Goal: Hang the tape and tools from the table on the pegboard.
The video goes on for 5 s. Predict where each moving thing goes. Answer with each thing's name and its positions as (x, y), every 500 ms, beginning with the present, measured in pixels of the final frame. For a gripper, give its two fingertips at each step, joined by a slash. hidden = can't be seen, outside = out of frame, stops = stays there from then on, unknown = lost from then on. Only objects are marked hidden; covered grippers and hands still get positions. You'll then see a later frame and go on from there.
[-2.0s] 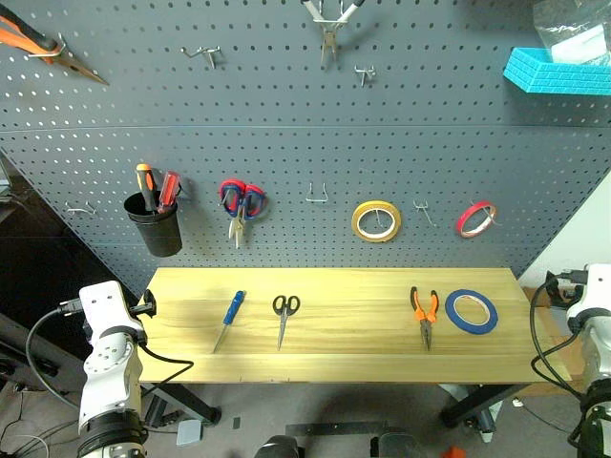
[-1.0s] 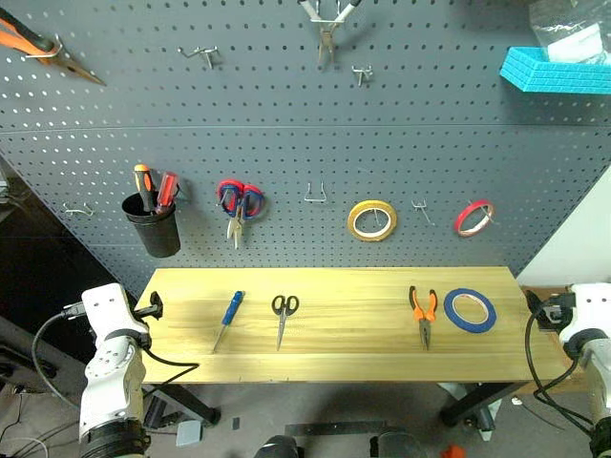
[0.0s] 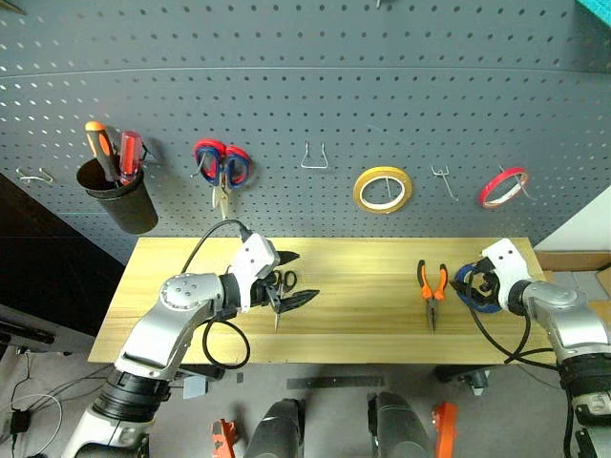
blue tape roll: (482, 287) (482, 284) (483, 279) (511, 260) (476, 177) (445, 182) (428, 182) (423, 182) (416, 179) (413, 179) (411, 179)
orange and black pliers: (432, 292) (432, 288) (432, 288) (427, 283) (426, 283) (426, 283) (425, 283) (421, 280) (416, 278) (414, 278) (405, 280)
small black scissors: (280, 293) (279, 290) (279, 290) (276, 289) (274, 290) (274, 290) (274, 290) (270, 290) (266, 291) stops
blue screwdriver: (221, 295) (219, 291) (219, 291) (215, 291) (212, 292) (212, 292) (212, 292) (209, 294) (204, 297) stops
left gripper: (300, 256)/(320, 291) (333, 254)/(345, 297) (332, 253)/(344, 296) (325, 242)/(341, 284) (318, 213)/(341, 253) (323, 213)/(346, 254) (308, 228)/(327, 267) (294, 246)/(309, 284) (299, 247)/(312, 286) (298, 246)/(312, 284) (284, 248)/(301, 283)
right gripper: (450, 282)/(475, 267) (455, 299)/(474, 277) (472, 301)/(480, 291) (480, 283)/(493, 276) (439, 207)/(453, 197) (414, 209)/(428, 200) (402, 242)/(441, 231) (402, 272)/(453, 270) (400, 278)/(437, 276) (404, 283)/(427, 280) (397, 286)/(414, 282)

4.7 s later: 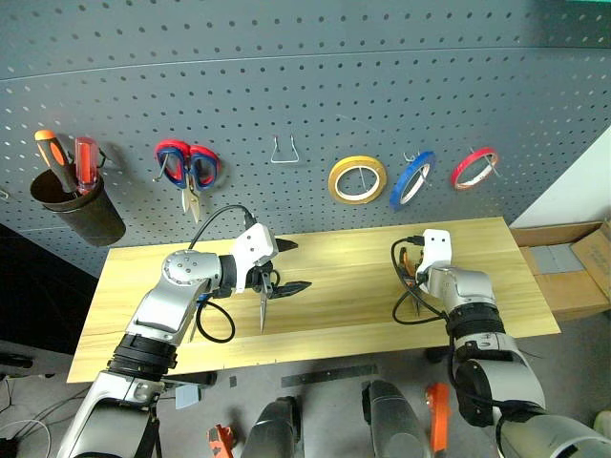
blue tape roll: (412, 179) (410, 178) (407, 177) (416, 178) (425, 183) (428, 185) stops
orange and black pliers: (413, 278) (399, 281) (384, 284) (341, 179) (281, 103) (252, 73) (274, 92) (293, 118) (304, 128) (313, 131) (322, 136)
small black scissors: (264, 291) (263, 292) (261, 293) (264, 290) (268, 289) (271, 288) stops
blue screwdriver: (202, 298) (201, 299) (200, 300) (203, 297) (207, 293) (210, 291) (210, 291) (211, 290) stops
left gripper: (298, 245)/(312, 283) (274, 250)/(294, 283) (251, 255)/(275, 283) (222, 231)/(254, 251) (213, 219)/(248, 242) (210, 211)/(248, 235) (215, 204)/(253, 229) (219, 202)/(256, 228) stops
right gripper: (406, 283)/(423, 281) (390, 287)/(408, 283) (375, 291)/(393, 286) (329, 191)/(355, 182) (268, 120)/(299, 108) (239, 92)/(272, 79) (261, 109)/(292, 97) (280, 130)/(307, 121) (291, 138)/(319, 131) (298, 137)/(336, 129) (299, 134)/(353, 122)

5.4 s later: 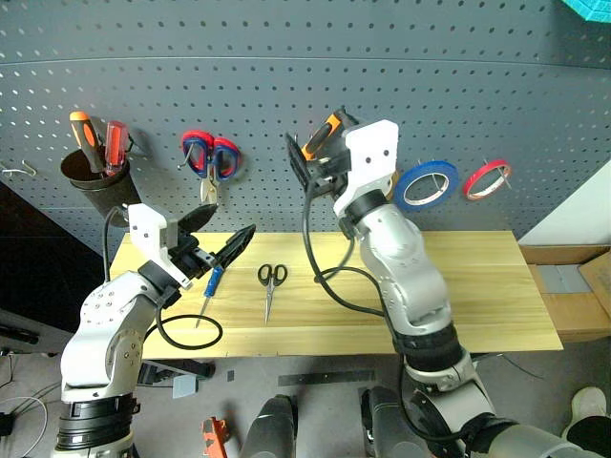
small black scissors: (271, 287) (272, 286) (271, 286) (265, 283) (249, 274) (230, 258) (198, 203) (185, 178) (188, 177) (195, 177) (202, 177)
left gripper: (218, 204)/(256, 225) (229, 270)/(262, 279) (252, 292)/(277, 295) (256, 292)/(272, 293) (243, 282)/(254, 283) (225, 265)/(233, 266) (193, 214)/(203, 216) (180, 190)/(191, 193) (180, 193)/(198, 197) (181, 199)/(209, 205) (181, 206)/(220, 214)
right gripper: (286, 134)/(341, 112) (288, 255)/(323, 218) (296, 289)/(322, 251) (301, 292)/(326, 253) (307, 287)/(331, 247) (315, 269)/(340, 227) (324, 238)/(351, 196) (314, 245)/(339, 201) (303, 246)/(328, 197) (297, 237)/(324, 187) (290, 228)/(319, 177)

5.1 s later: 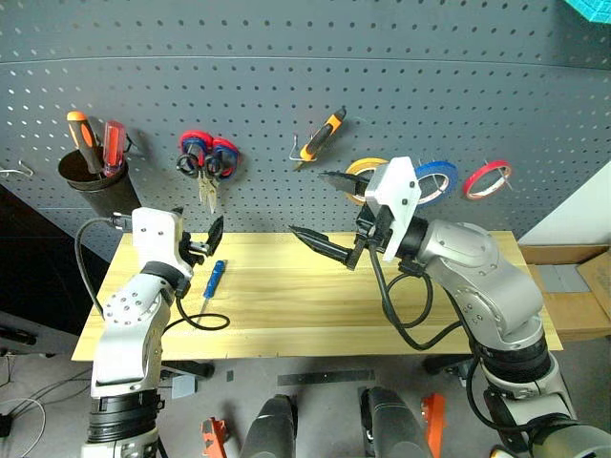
blue tape roll: (427, 185) (422, 185) (418, 184) (423, 185) (428, 186) (425, 187) (420, 188) (415, 189) (410, 191) (408, 195) (410, 200)
orange and black pliers: (321, 138) (316, 138) (309, 138) (316, 139) (322, 139) (320, 140) (315, 142) (310, 144) (305, 146) (307, 153) (313, 159)
small black scissors: (203, 177) (198, 178) (191, 179) (197, 178) (203, 177) (203, 177) (199, 179) (197, 182) (195, 185) (200, 190) (209, 194)
blue screwdriver: (211, 289) (208, 291) (204, 293) (171, 267) (137, 240) (80, 138) (63, 113) (80, 146) (98, 179) (115, 188) (131, 190)
left gripper: (181, 207)/(222, 216) (190, 253)/(223, 258) (198, 281)/(225, 285) (163, 255)/(185, 256) (129, 229)/(144, 227) (64, 126)/(87, 123) (69, 92)/(101, 94) (129, 109)/(171, 121) (189, 127)/(241, 147) (209, 215)/(255, 227) (208, 262)/(246, 265)
right gripper: (289, 226)/(318, 175) (284, 261)/(313, 217) (271, 289)/(297, 245) (269, 263)/(294, 209) (266, 237)/(290, 173) (271, 227)/(294, 166) (283, 223)/(308, 166) (300, 225)/(328, 173) (317, 226)/(347, 179) (360, 259)/(392, 228) (388, 279)/(421, 259)

